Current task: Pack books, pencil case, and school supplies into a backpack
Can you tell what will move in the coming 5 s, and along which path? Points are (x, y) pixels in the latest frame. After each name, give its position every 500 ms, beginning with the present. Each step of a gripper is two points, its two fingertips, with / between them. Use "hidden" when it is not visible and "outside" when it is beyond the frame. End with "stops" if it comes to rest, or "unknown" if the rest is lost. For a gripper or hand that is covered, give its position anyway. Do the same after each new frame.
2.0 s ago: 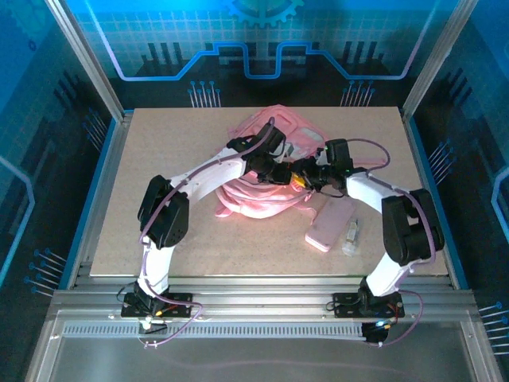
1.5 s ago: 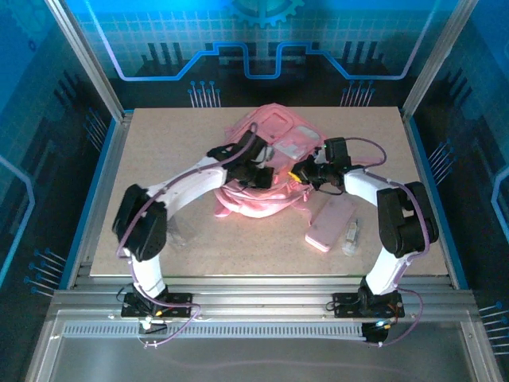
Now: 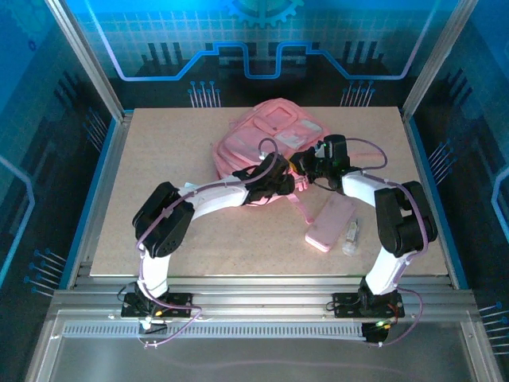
pink backpack: (270, 151) (270, 149) (269, 145) (268, 145) (267, 147) (268, 149) (271, 149) (277, 152) (285, 155) stops
robot's left gripper: (276, 178)/(289, 178) (269, 170)/(282, 170) (266, 161)/(275, 162) (269, 166)/(270, 166) (268, 173)/(268, 173) (251, 174)/(251, 174) (227, 168)/(227, 168) (245, 165)/(245, 165) (275, 169)/(275, 169) (264, 171)/(264, 171) (269, 171)/(279, 172)
robot's right gripper: (290, 158)/(290, 158) (286, 156)/(286, 157) (282, 152)/(282, 153) (279, 154)/(279, 154) (279, 160)/(279, 160) (286, 162)/(286, 163) (291, 163)/(291, 163) (301, 148)/(307, 160) (293, 160)/(300, 174) (296, 171)/(297, 172) (295, 170)/(297, 172)

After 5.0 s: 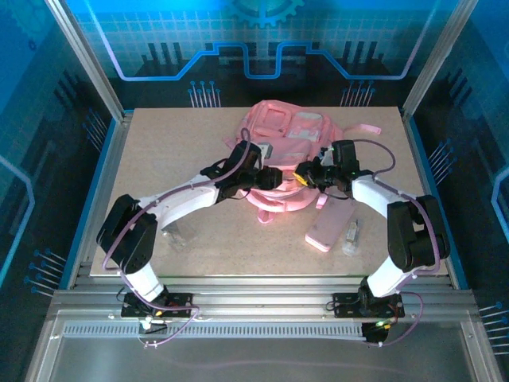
robot's left gripper: (269, 170)/(279, 172) (279, 168)/(291, 171) (287, 172)/(289, 173) (271, 171)/(271, 171) (254, 167)/(266, 166) (268, 169)/(285, 169) (270, 174)/(283, 174) (269, 180)/(277, 180) (268, 189)/(275, 190) (275, 187)/(276, 187) (252, 183)/(252, 183)

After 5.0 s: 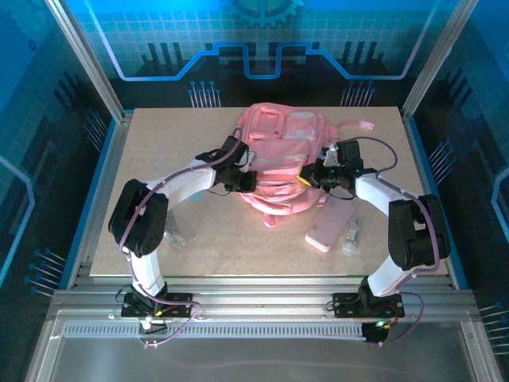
robot's left gripper: (253, 183)/(253, 183) (247, 176)/(247, 176) (280, 172)/(280, 172) (271, 177)/(271, 177) (233, 157)/(233, 157) (211, 151)/(234, 151) (248, 146)/(271, 162) (264, 146)/(266, 147) (248, 138)/(251, 139) (241, 146)/(244, 147) (243, 147)/(245, 147)
robot's right gripper: (300, 173)/(300, 173) (301, 154)/(309, 162) (303, 157)/(315, 170) (292, 162)/(293, 162) (292, 161)/(292, 161) (286, 158)/(286, 158) (280, 147)/(281, 147) (282, 146)/(293, 153) (314, 186)/(338, 200) (319, 211)/(345, 223) (320, 219)/(346, 232)

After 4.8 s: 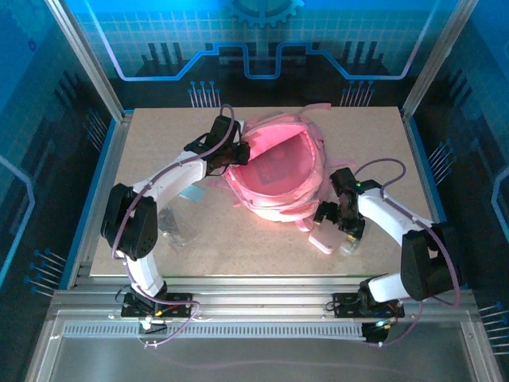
pink pencil case: (335, 225) (330, 218) (332, 219) (332, 202) (333, 185) (300, 167) (283, 161) (273, 158) (263, 154) hidden hidden
robot's left gripper: (243, 147)/(245, 147) (243, 147)/(245, 147) (242, 147)/(244, 148) (242, 148)/(244, 148) (240, 146)/(243, 146) (243, 145)/(245, 146) (249, 145)/(252, 145) (253, 146)/(256, 147) (248, 145)/(252, 146) (208, 161)/(237, 161) (158, 206)/(186, 196)
robot's right gripper: (322, 219)/(349, 231) (318, 214)/(343, 227) (320, 210)/(344, 226) (319, 210)/(341, 226) (324, 188)/(345, 201) (288, 165)/(308, 175) (267, 149)/(287, 164) (266, 158)/(273, 163) (263, 157)/(281, 167) (292, 175)/(318, 180) (301, 181)/(327, 186)

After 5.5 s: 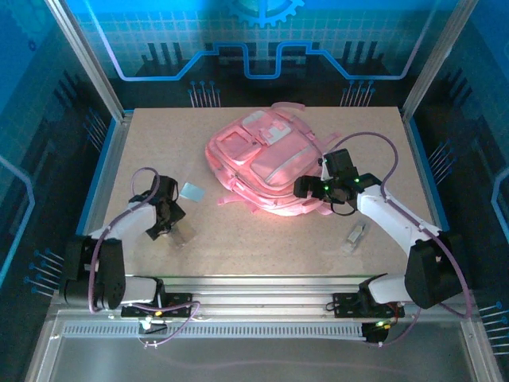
clear plastic stationery pouch: (173, 225) (173, 224) (172, 220) (185, 206) (216, 191) (237, 186) (291, 165) (321, 174) (351, 182) (330, 179) (296, 172)
robot's left gripper: (154, 225)/(172, 212) (160, 223)/(177, 211) (165, 217)/(173, 211) (172, 201)/(179, 196) (206, 186)/(212, 180) (208, 185)/(226, 171) (238, 157)/(263, 158) (286, 155)/(306, 171) (288, 168)/(292, 174) (285, 153)/(285, 153) (281, 137)/(281, 137)
robot's right gripper: (300, 185)/(326, 190) (300, 185)/(326, 190) (298, 184)/(323, 189) (255, 195)/(275, 195) (225, 195)/(238, 194) (228, 197)/(229, 197) (308, 163)/(308, 163) (364, 179)/(364, 180) (366, 181)/(366, 181) (356, 177)/(356, 178) (301, 170)/(301, 170)

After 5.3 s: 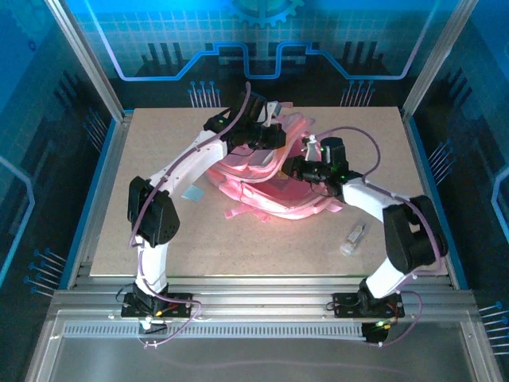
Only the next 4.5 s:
robot's left gripper: (284, 136)/(285, 136) (287, 138)/(288, 138) (288, 138)/(289, 138) (250, 149)/(265, 144) (215, 169)/(227, 158) (226, 157)/(227, 157) (227, 162)/(228, 161) (225, 164)/(225, 163) (223, 162)/(223, 162) (224, 158)/(224, 157)
robot's right gripper: (280, 162)/(280, 162) (277, 171)/(279, 173) (294, 166)/(309, 172) (304, 172)/(323, 177) (270, 187)/(288, 191) (249, 193)/(259, 194) (244, 193)/(254, 195) (244, 191)/(253, 192) (250, 189)/(252, 189) (253, 186)/(254, 186)

